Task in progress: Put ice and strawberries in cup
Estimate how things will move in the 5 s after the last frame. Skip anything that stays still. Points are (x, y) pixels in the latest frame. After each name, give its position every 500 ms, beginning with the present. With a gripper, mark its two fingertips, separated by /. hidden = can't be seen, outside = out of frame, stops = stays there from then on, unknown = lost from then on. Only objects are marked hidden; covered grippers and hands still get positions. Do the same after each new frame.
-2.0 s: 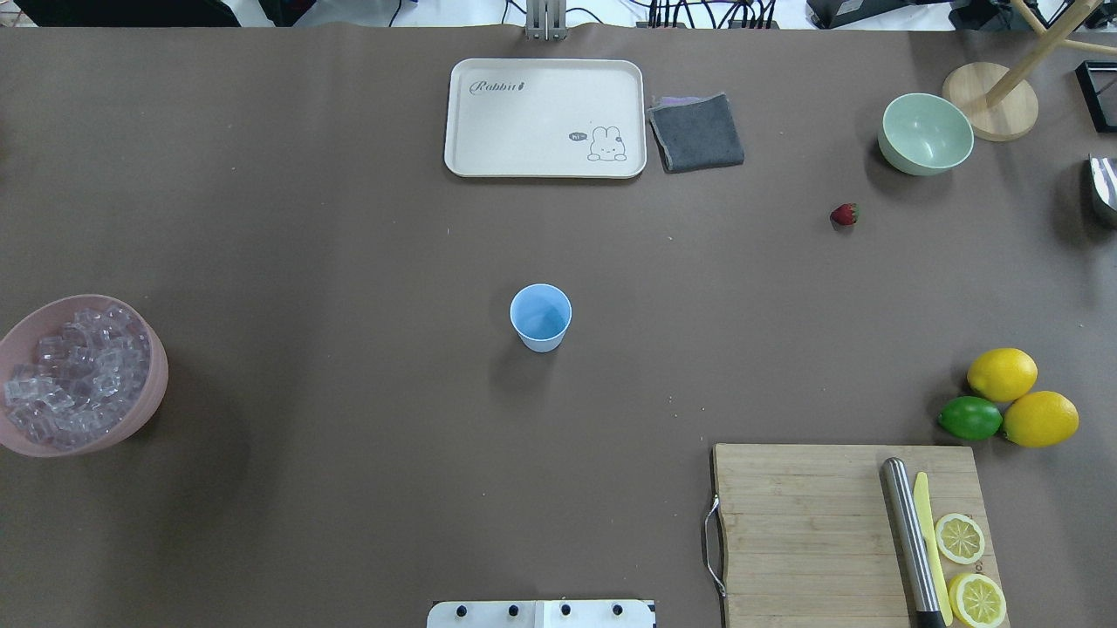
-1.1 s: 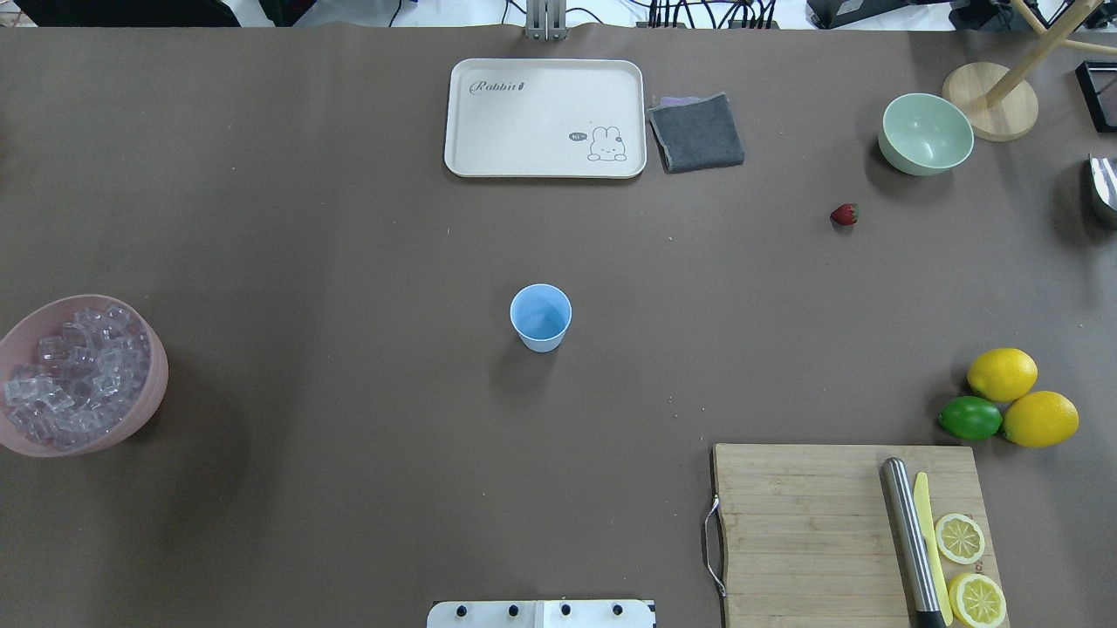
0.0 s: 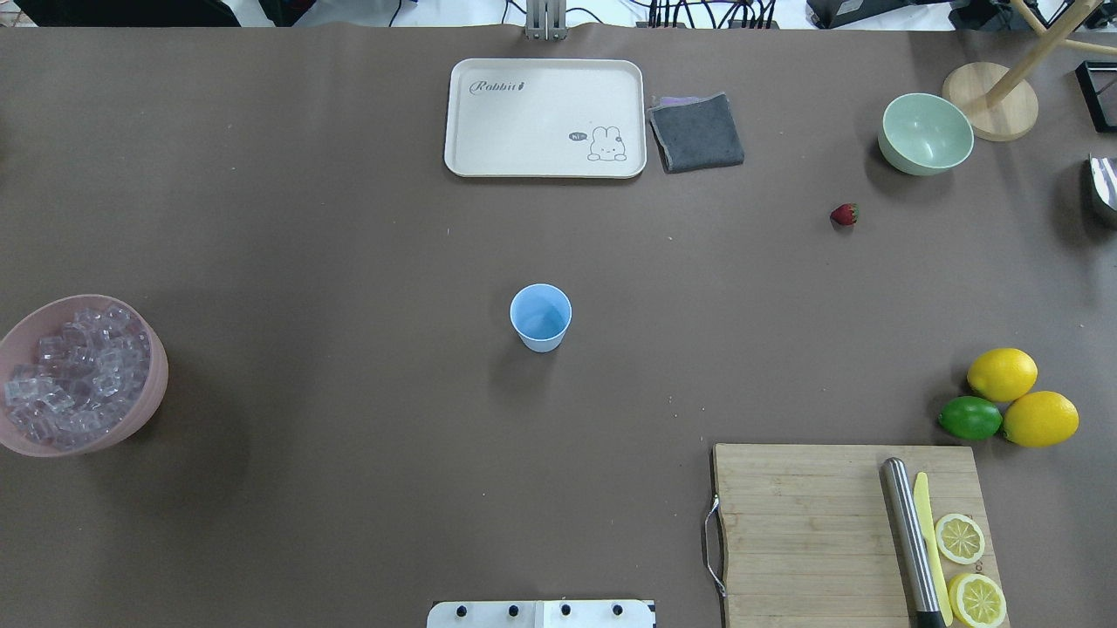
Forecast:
clear ice cube: (28, 387) (28, 387) (28, 387) (28, 387) (28, 387) (28, 387) (28, 387) (28, 387) (28, 387) (28, 383) (41, 364)
robot's left gripper: outside outside outside outside/(20, 348) (27, 327)/(56, 375) (22, 341)/(43, 390) (23, 349)/(42, 394) (30, 359)/(47, 403) (29, 367)/(44, 406) (35, 382)/(40, 398) (41, 373)/(45, 387)

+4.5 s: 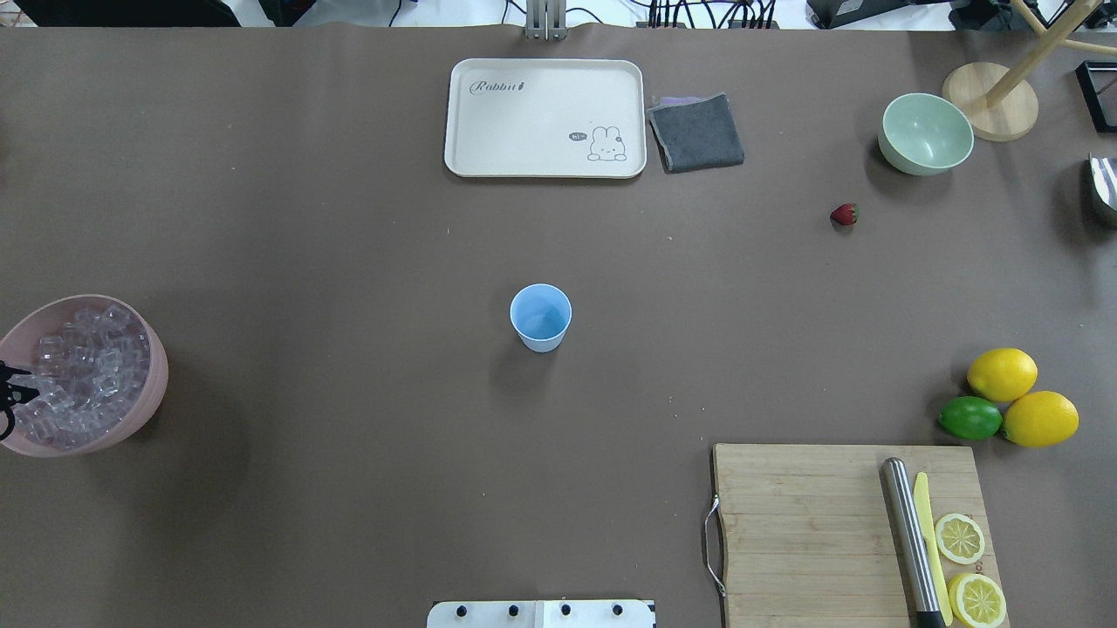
clear ice cube: (28, 384) (38, 369) (84, 311) (237, 264) (406, 290) (490, 306) (522, 309) (530, 310) (536, 312) (538, 322) (539, 326)
robot's left gripper: (34, 382)/(40, 398) (40, 377)/(45, 391) (89, 308)/(95, 319) (236, 254)/(245, 262) (406, 291)/(418, 297) (486, 305)/(499, 309) (517, 310)/(531, 313) (524, 306)/(538, 309) (529, 307)/(545, 310) (504, 299)/(560, 312) (420, 276)/(475, 290)

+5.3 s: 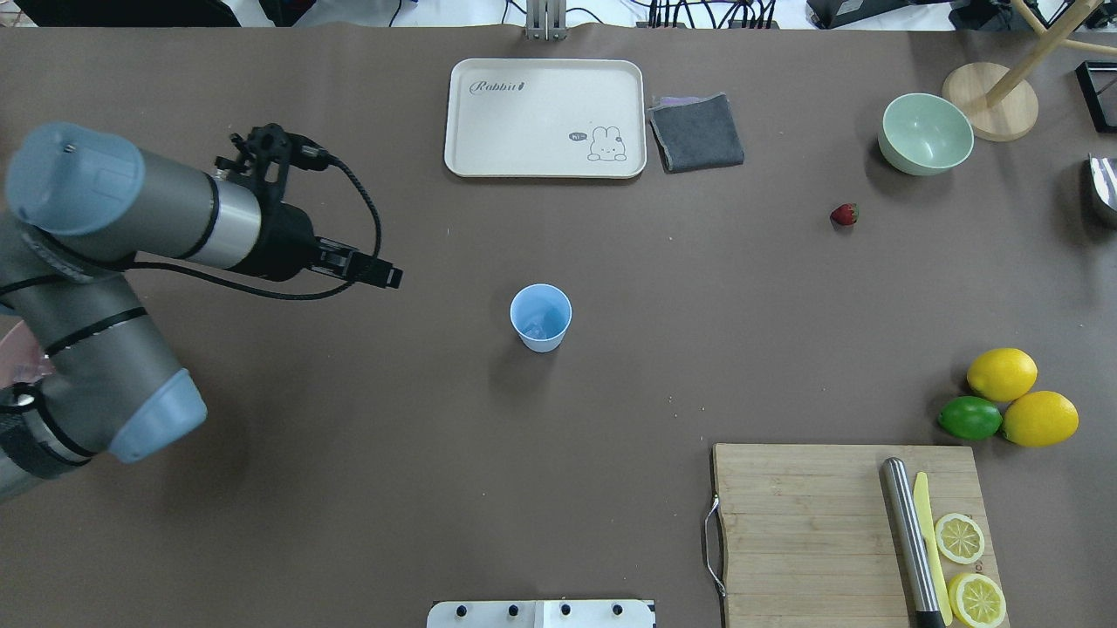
clear ice cube: hidden (61, 401) (61, 401) (61, 401) (61, 401) (61, 401) (61, 401) (65, 405) (59, 399) (49, 389) (148, 362)
robot's left gripper: (348, 262)/(399, 279) (191, 263)/(236, 289) (77, 313)/(122, 346) (23, 339)/(71, 374) (44, 358)/(83, 397) (56, 368)/(79, 393) (59, 372)/(81, 398) (63, 379)/(85, 405) (70, 389)/(81, 402) (51, 377)/(60, 391) (67, 339)/(75, 352)

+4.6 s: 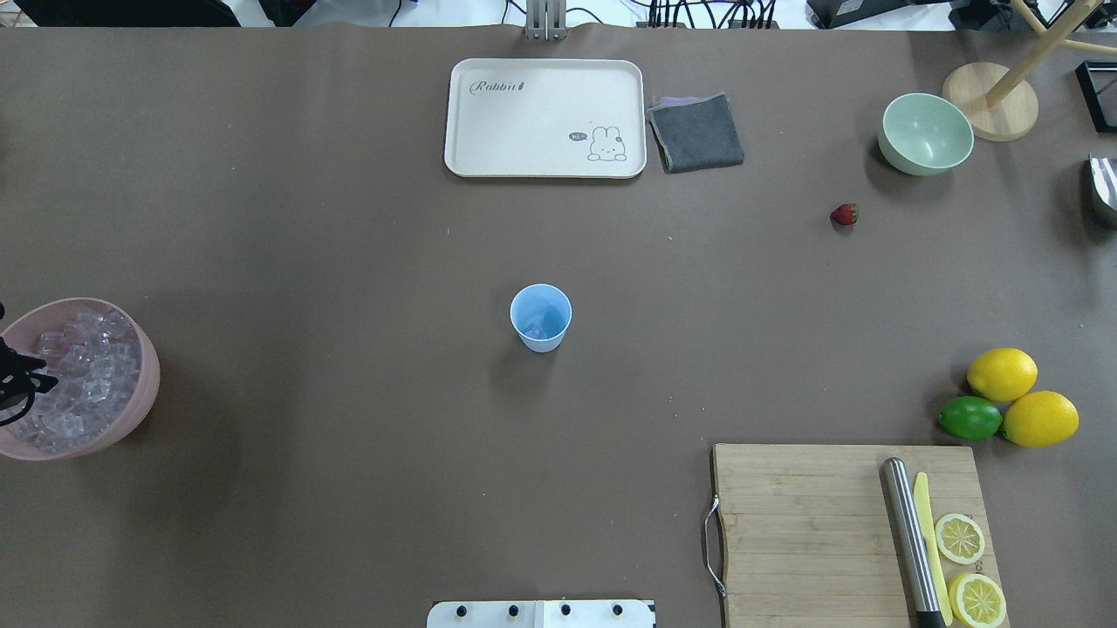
clear ice cube: (47, 387) (172, 356) (296, 324) (419, 293) (483, 291) (541, 291) (550, 304) (547, 311) (545, 318) stops
robot's left gripper: (50, 372)/(59, 386) (79, 329)/(87, 341) (219, 263)/(230, 271) (424, 279)/(439, 284) (517, 279)/(534, 281) (535, 280)/(552, 283) (544, 289)/(561, 292) (539, 287)/(557, 291) (510, 283)/(565, 301) (427, 276)/(490, 293) (238, 267)/(306, 299)

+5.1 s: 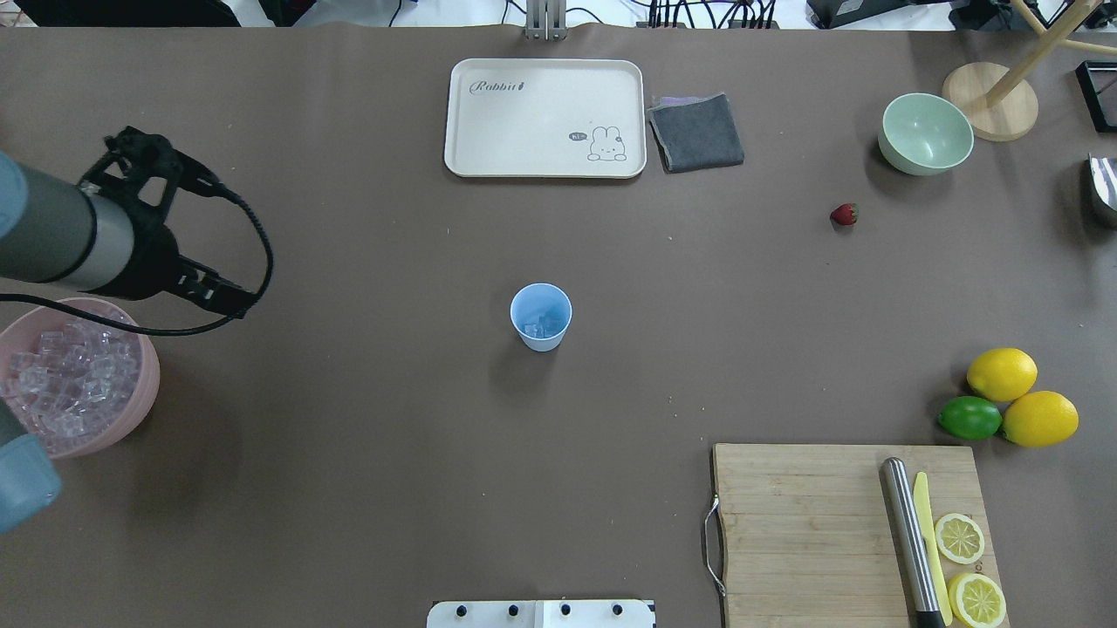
robot's left gripper: (183, 265)/(251, 302) (90, 308)/(147, 350) (73, 339)/(120, 377) (42, 356)/(82, 392) (51, 374)/(78, 398) (65, 387)/(92, 412) (71, 399)/(97, 423) (72, 399)/(97, 423) (93, 389)/(117, 412) (102, 384)/(123, 404) (102, 384)/(118, 399)

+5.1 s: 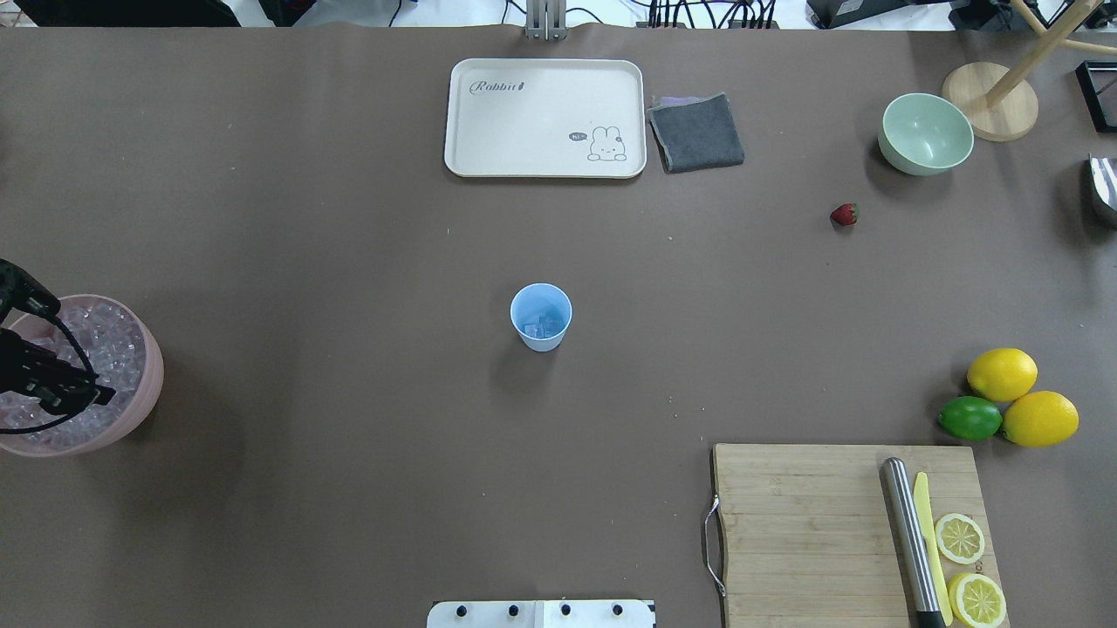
clear ice cube: (103, 386) (100, 376) (95, 344) (187, 285) (298, 245) (439, 266) (512, 281) (540, 287) (542, 287) (547, 307) (541, 318)
robot's left gripper: (102, 384)/(117, 398) (99, 378)/(113, 391) (86, 347)/(99, 359) (143, 284)/(155, 293) (295, 248)/(311, 249) (447, 280)/(468, 277) (499, 296)/(522, 293) (526, 298)/(549, 296) (528, 292)/(551, 290) (523, 303)/(559, 304) (472, 294)/(536, 301)

